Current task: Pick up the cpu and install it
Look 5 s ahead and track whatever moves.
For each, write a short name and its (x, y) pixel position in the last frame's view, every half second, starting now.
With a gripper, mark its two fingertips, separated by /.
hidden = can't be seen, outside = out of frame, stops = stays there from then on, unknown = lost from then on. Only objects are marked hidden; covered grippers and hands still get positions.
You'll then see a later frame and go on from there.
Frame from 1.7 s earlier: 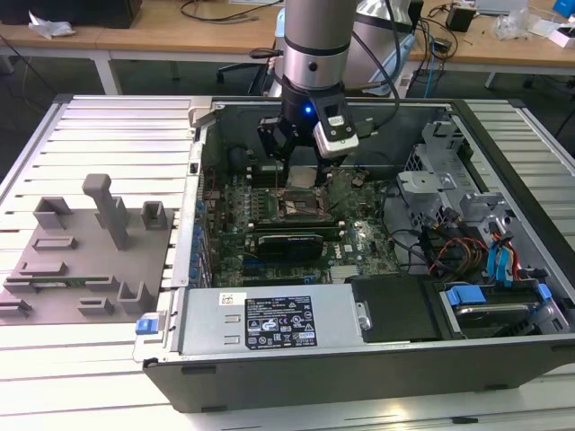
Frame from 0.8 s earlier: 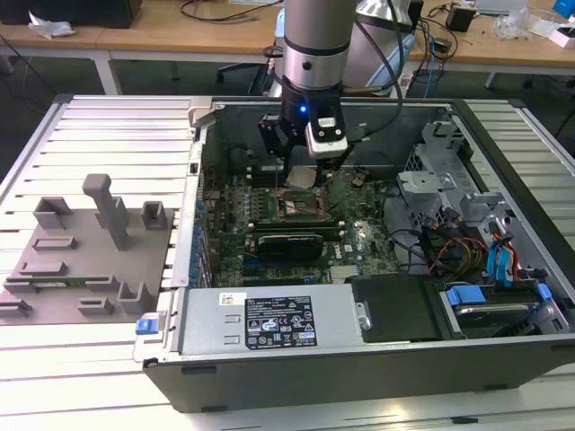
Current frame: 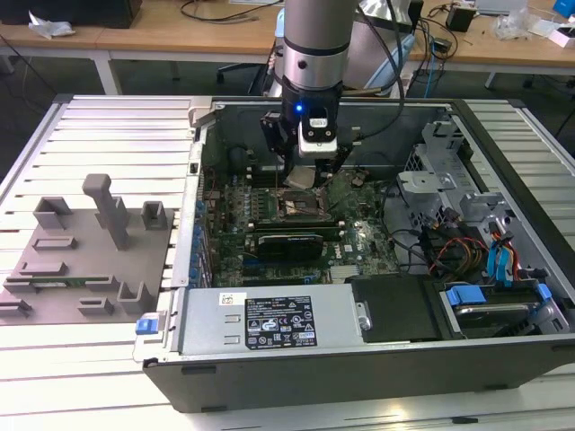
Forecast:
gripper: (315, 196)/(290, 186) (315, 197)/(291, 185) (314, 197)/(292, 185) (314, 198)/(293, 184) (313, 200)/(294, 184) (312, 201)/(295, 184) (311, 201)/(296, 184) (310, 202)/(298, 184) stops

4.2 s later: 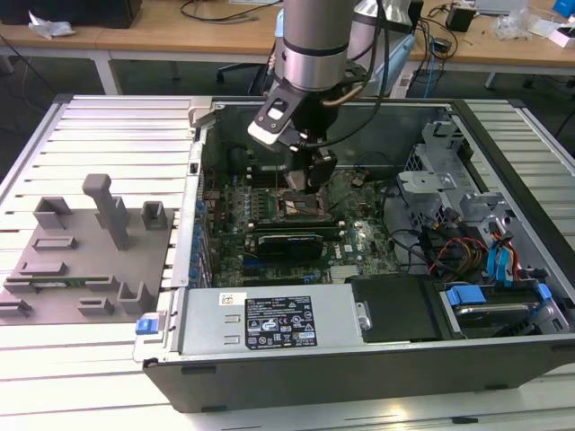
silver square CPU: (300, 181) (300, 182) (301, 184) (301, 185) (301, 187) (301, 190) (301, 193) (301, 197) (300, 198) stops
gripper: (309, 203)/(299, 184) (307, 204)/(301, 184) (307, 204)/(301, 185) (307, 207)/(301, 187) (306, 211)/(300, 191) (305, 213)/(301, 193) (304, 217)/(300, 197) (304, 220)/(300, 200) stops

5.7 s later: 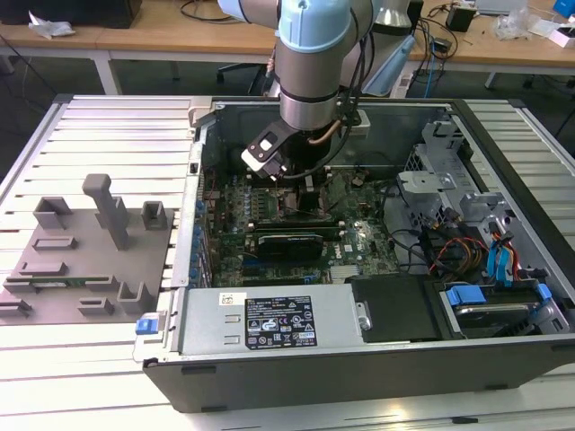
gripper: (302, 224)/(299, 205) (302, 224)/(299, 205) (302, 224)/(299, 205) (302, 224)/(299, 205) (302, 224)/(299, 205) (302, 225)/(298, 203) (303, 224)/(299, 202) (303, 222)/(299, 200) (302, 218)/(300, 206) (301, 212)/(301, 211) (301, 212)/(301, 212)

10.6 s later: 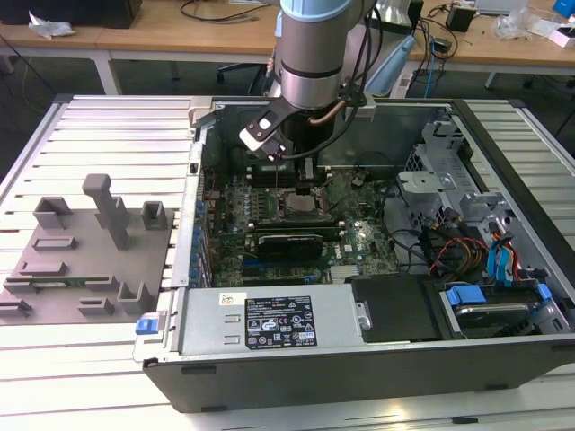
gripper: (302, 203)/(302, 203) (302, 200)/(302, 200) (300, 200)/(300, 200) (299, 200)/(299, 200) (301, 200)/(301, 200) (302, 198)/(301, 198) (302, 198)/(302, 198) (302, 196)/(302, 196) (302, 191)/(302, 190) (303, 184)/(303, 184) (304, 183)/(304, 183)

